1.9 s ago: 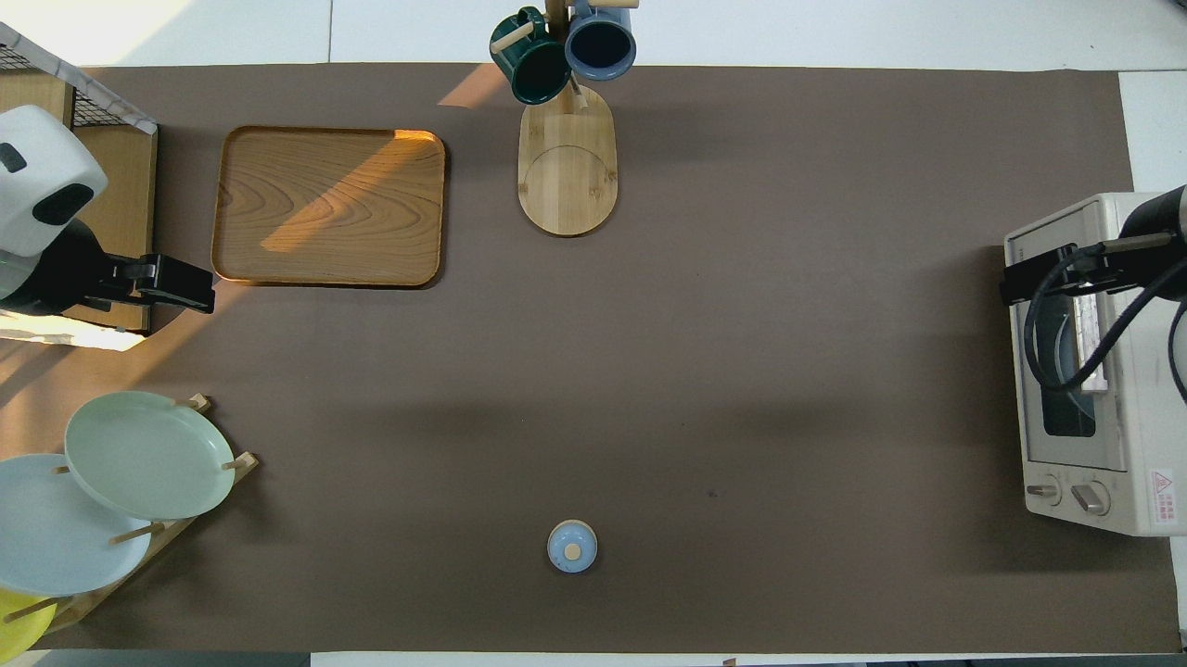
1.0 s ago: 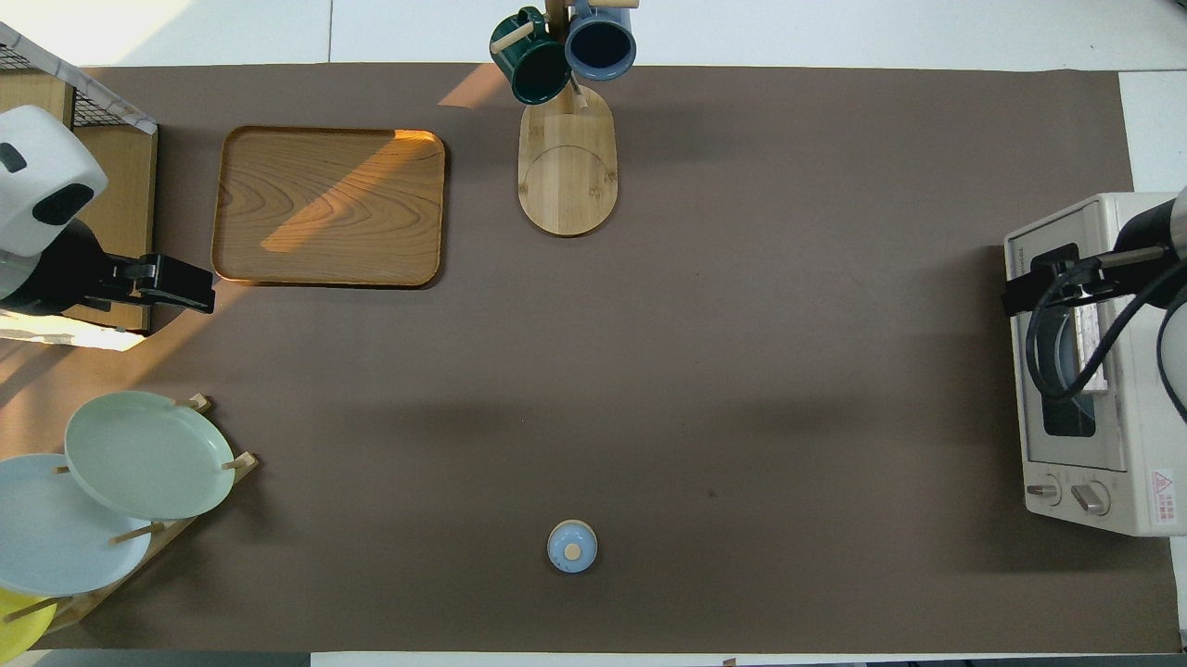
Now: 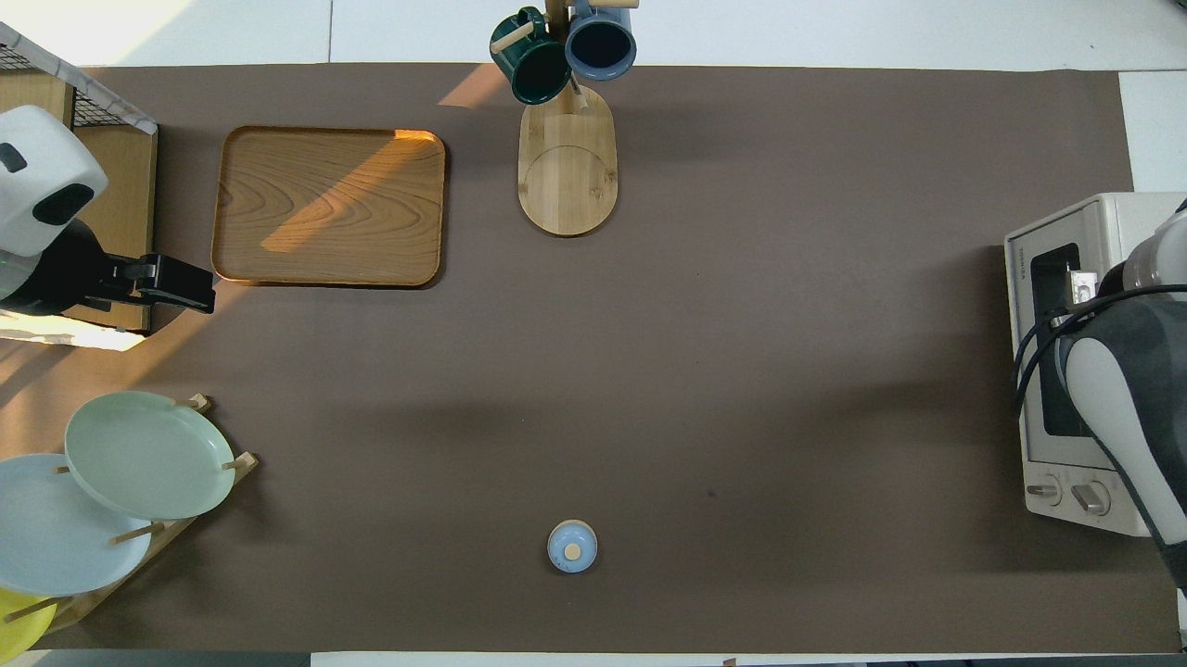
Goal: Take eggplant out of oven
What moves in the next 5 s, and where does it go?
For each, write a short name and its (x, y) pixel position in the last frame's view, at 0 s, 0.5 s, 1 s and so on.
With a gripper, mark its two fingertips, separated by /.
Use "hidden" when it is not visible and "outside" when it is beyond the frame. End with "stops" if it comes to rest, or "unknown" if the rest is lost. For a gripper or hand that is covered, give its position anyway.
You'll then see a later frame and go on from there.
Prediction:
toaster oven door: (1065, 341) (1043, 342) (994, 345) (965, 348) stops
light blue plate: (1072, 359) hidden hidden (1072, 359) (1072, 359) hidden hidden (1052, 343) (958, 332) (824, 328) (656, 335)
dark purple eggplant: hidden hidden hidden hidden (1089, 361) hidden hidden hidden hidden hidden (680, 332)
robot's right gripper: (1079, 327)/(1079, 327) (1042, 328)/(1042, 328) (917, 318)/(916, 318) (887, 324)/(887, 324) (850, 324)/(849, 324) (969, 330)/(920, 333) (997, 353)/(945, 356) (989, 365)/(979, 367) (918, 348)/(916, 349) (762, 344)/(760, 345) (592, 347)/(590, 347)

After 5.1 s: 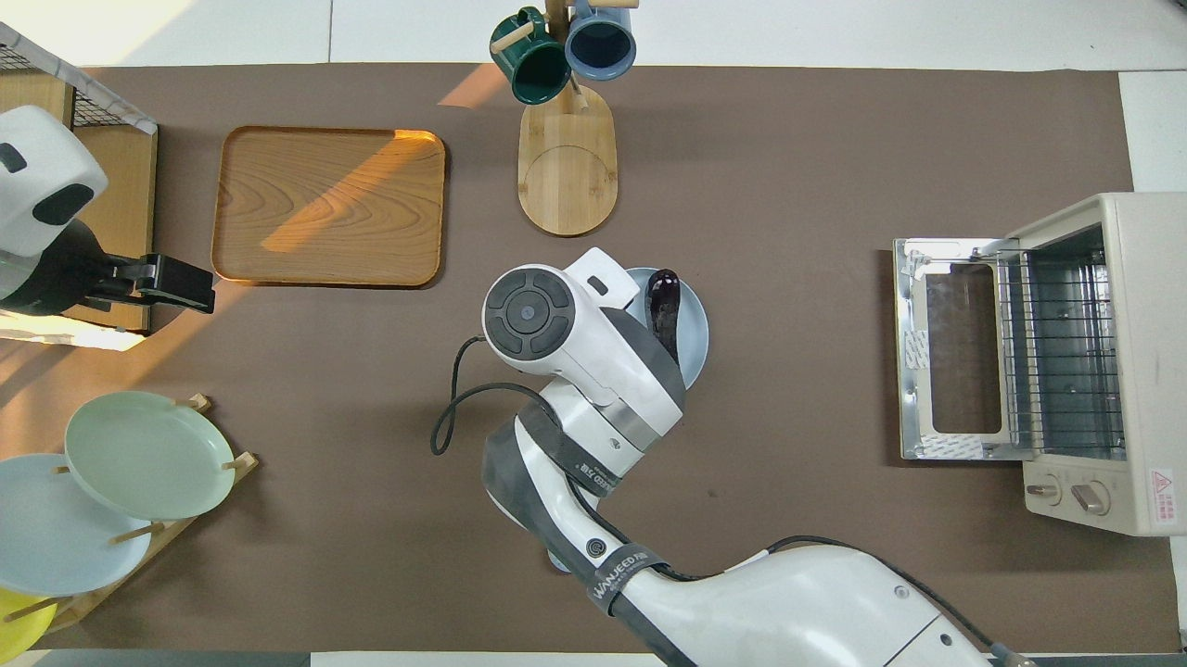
toaster oven door: (961, 348) (961, 348) (961, 348) (961, 348) (961, 348) (961, 348) (979, 346) (1052, 341) (1064, 341) stops
light blue plate: (638, 335) (612, 337) (599, 337) stops
dark purple eggplant: (664, 333) hidden hidden (623, 339) (623, 339) (623, 339) (623, 339) (623, 339) (623, 339) (617, 339) (569, 312)
robot's left gripper: (202, 299)/(104, 298) (201, 299)/(103, 298) (201, 298)/(103, 298) (235, 292)/(139, 288) (424, 300)/(346, 289) (572, 322)/(506, 304) (625, 339)/(563, 322) (649, 352)/(588, 335) (641, 347)/(594, 335) (626, 342)/(605, 337) (577, 310)/(556, 307)
robot's right gripper: (581, 343)/(579, 343) (541, 339)/(537, 339) (577, 323)/(558, 324) (775, 311)/(774, 311) (878, 336)/(877, 336) (891, 340)/(890, 340) (916, 329)/(915, 329) (1034, 318)/(1033, 318) (1090, 340)/(1089, 340) (1067, 326)/(1040, 330) (1118, 310)/(1024, 319)

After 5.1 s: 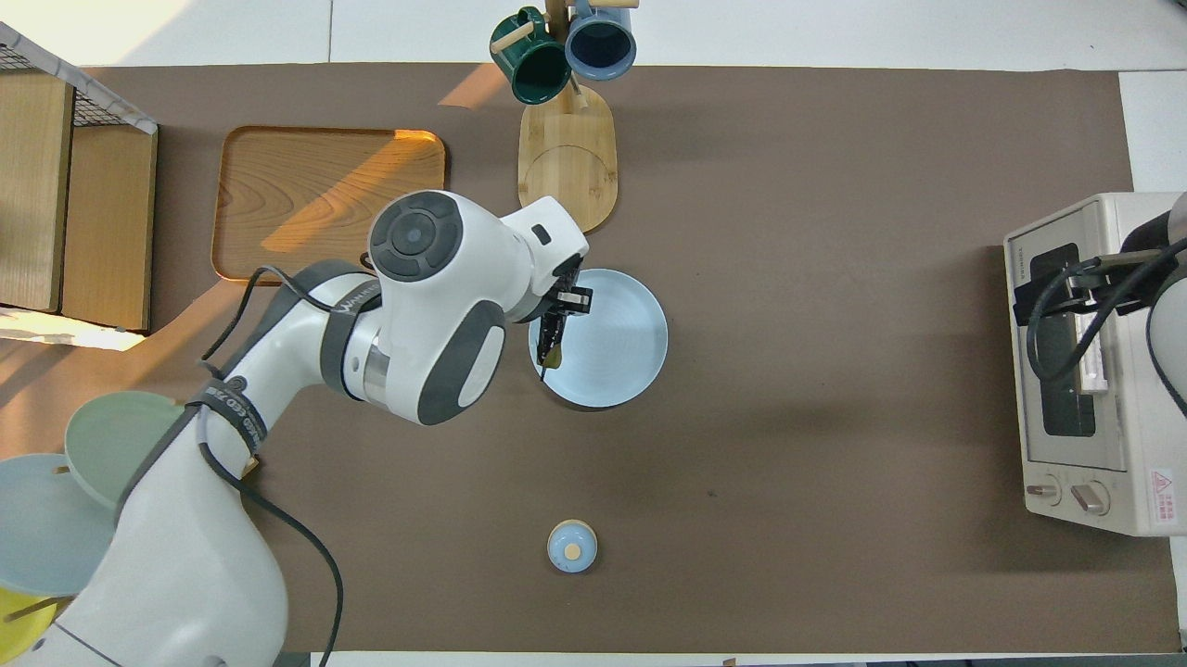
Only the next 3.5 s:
dark purple eggplant: (558, 306) (421, 229) (344, 213) (329, 220) stops
robot's left gripper: (562, 300)/(539, 297) (436, 229)/(414, 230) (351, 215)/(330, 218) (334, 224)/(313, 226) (331, 215)/(309, 216) (303, 192)/(234, 195) (197, 232)/(108, 240) (198, 315)/(102, 321)
robot's right gripper: (1117, 303)/(1023, 313) (1110, 308)/(1015, 316) (1145, 311)/(1047, 315) stops

